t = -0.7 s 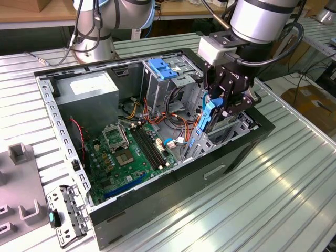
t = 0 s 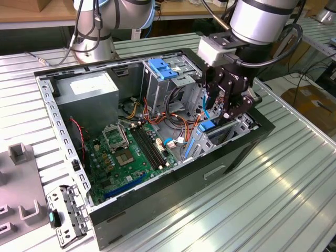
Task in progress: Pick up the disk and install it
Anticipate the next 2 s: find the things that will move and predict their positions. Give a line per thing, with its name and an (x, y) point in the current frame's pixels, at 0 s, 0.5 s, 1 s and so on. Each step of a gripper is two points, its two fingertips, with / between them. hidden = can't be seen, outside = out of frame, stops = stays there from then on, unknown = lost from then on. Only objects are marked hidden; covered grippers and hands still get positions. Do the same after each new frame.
gripper: (210, 108)/(221, 119) (208, 111)/(220, 123) (211, 116)/(215, 120) (213, 118)/(213, 118) (213, 118)/(213, 118)

